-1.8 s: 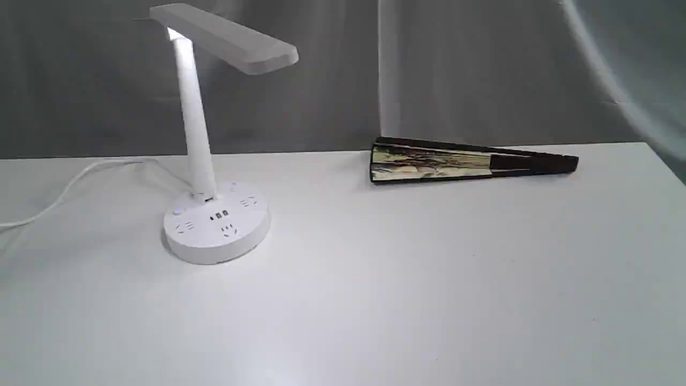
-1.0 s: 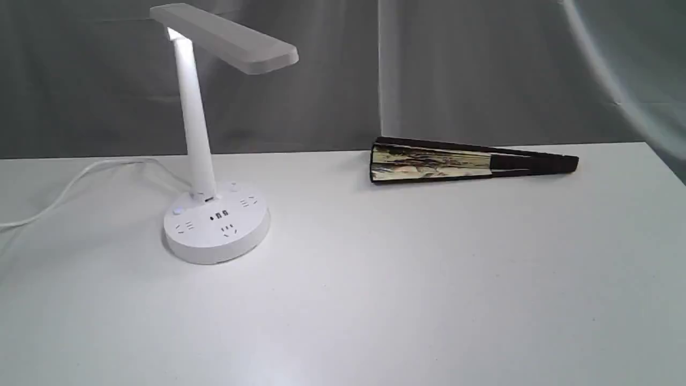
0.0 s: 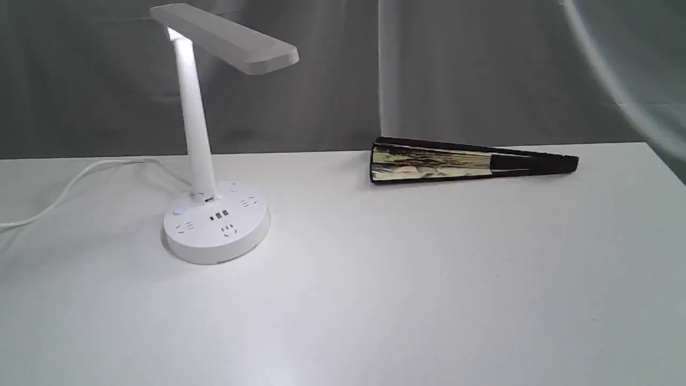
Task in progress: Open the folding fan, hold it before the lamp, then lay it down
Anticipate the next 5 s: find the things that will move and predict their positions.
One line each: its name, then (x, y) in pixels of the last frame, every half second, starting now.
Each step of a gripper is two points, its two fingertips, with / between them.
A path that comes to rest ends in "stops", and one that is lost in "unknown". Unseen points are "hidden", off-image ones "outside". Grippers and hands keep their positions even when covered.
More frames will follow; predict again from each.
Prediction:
robot's left gripper: outside outside outside outside/(6, 221) (14, 249)/(43, 243) (41, 273)/(68, 265) (42, 279)/(70, 271) stops
robot's right gripper: outside outside (677, 198)/(677, 198) (600, 162)/(631, 165) (531, 153)/(566, 161) (503, 154)/(530, 159) (500, 168)/(511, 169) (459, 153)/(470, 154) (446, 162)/(456, 164) (445, 169)/(455, 171) (437, 186)/(447, 188)

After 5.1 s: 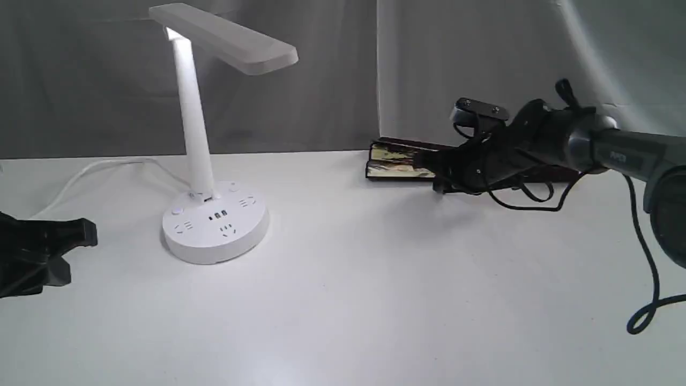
folding paper fan: (458, 164) (458, 164) (458, 164) (456, 167) (446, 182) (433, 206) (424, 221) (422, 224) stops
robot's right gripper: (435, 188)/(443, 190) (444, 141)/(450, 142) (445, 163)/(451, 165) (446, 167)/(452, 169) (432, 183)/(437, 185) (426, 208)/(426, 208) (385, 234)/(385, 234) (392, 213)/(392, 213) (468, 162)/(490, 173) (470, 210)/(491, 220) (466, 220)/(485, 228)

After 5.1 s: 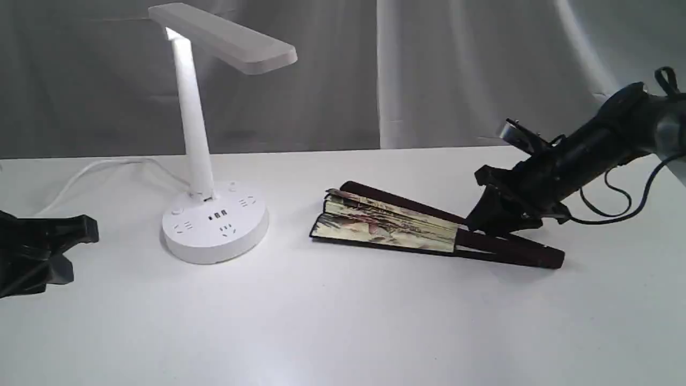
folding paper fan: (421, 227) (422, 224) (422, 221) (421, 222) (414, 226) (404, 229) (403, 212) (398, 207) (392, 202) (394, 249) (387, 284)
robot's left gripper: (48, 280)/(75, 271) (48, 280)/(75, 271) (48, 280)/(75, 271) (48, 280)/(75, 271) (48, 280)/(75, 271) (48, 280)/(75, 271) (49, 280)/(76, 270) (51, 278)/(77, 269) (67, 280)/(93, 273) (102, 307)/(103, 307) (169, 299)/(169, 299)
robot's right gripper: (469, 224)/(486, 232) (473, 232)/(481, 235) (471, 231)/(485, 236) (471, 231)/(485, 236) (452, 237)/(465, 241) (440, 247)/(451, 250) (442, 227)/(448, 229) (429, 191)/(435, 195) (431, 214)/(437, 218) (436, 263)/(442, 268) (444, 316)/(450, 321)

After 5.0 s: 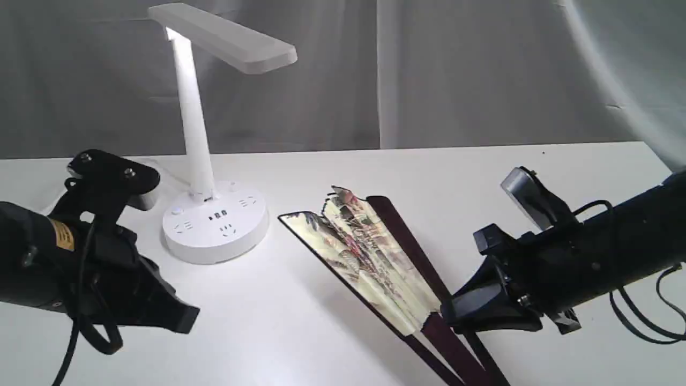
folding paper fan: (387, 284) (385, 279) (383, 274) (379, 267) (374, 257) (377, 258) stops
robot's left gripper: (169, 299)/(169, 299) (171, 249)/(171, 249) (170, 240)/(171, 240) (192, 273)/(211, 260) (228, 289)/(243, 260) (277, 257)/(283, 225) (295, 247)/(306, 213) (296, 234)/(309, 200) (320, 253)/(334, 218) (328, 262)/(338, 225) (334, 249)/(340, 226)
robot's right gripper: (444, 316)/(450, 321) (438, 311)/(444, 316) (437, 310)/(444, 315) (426, 300)/(432, 305) stops

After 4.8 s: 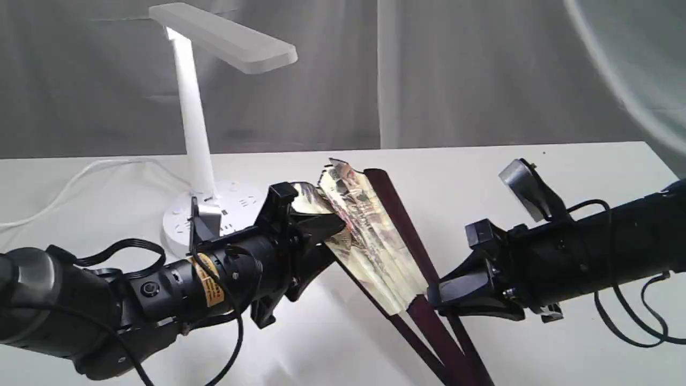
folding paper fan: (381, 259) (380, 261) (380, 261) (387, 261) (387, 260) (368, 259) (349, 263) (349, 263) (340, 259) (335, 261) (343, 266)
robot's left gripper: (334, 252)/(341, 220) (334, 240)/(335, 238) (338, 232)/(339, 230) (343, 223)/(343, 221) (357, 234)/(357, 232) (330, 230)/(330, 228) (313, 234)/(313, 233) (313, 235)/(313, 233) (312, 234)/(312, 233) (295, 232)/(296, 231) (309, 241)/(309, 239)
robot's right gripper: (430, 298)/(436, 303) (430, 297)/(436, 302) (428, 296)/(436, 303) (417, 282)/(440, 303) (408, 243)/(430, 272) (404, 216)/(423, 248) (405, 202)/(422, 236) (386, 205)/(407, 236) (372, 235)/(388, 270) (370, 231)/(385, 266) (368, 229)/(380, 264)

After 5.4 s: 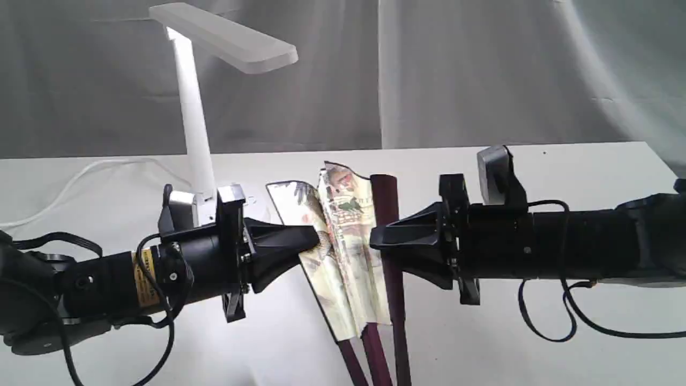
folding paper fan: (353, 267) (353, 255) (361, 237) (366, 225) (372, 218) (369, 199) (377, 185) (370, 188) (373, 191) (368, 170) (363, 162)
robot's left gripper: (315, 240)/(315, 238) (313, 230)/(313, 229) (278, 224)/(278, 222) (234, 211)/(233, 209) (263, 214)/(263, 212) (235, 210)/(235, 208) (210, 213)/(210, 211) (197, 225)/(197, 223) (198, 236)/(198, 234) (182, 219)/(181, 217) (158, 214)/(157, 211)
robot's right gripper: (370, 236)/(376, 255) (374, 237)/(375, 242) (434, 208)/(435, 212) (458, 199)/(459, 204) (481, 193)/(481, 198) (518, 184)/(518, 189) (561, 179)/(560, 184) (565, 180)/(564, 185) (567, 178)/(566, 183) (575, 150)/(574, 156) (580, 129)/(579, 135)

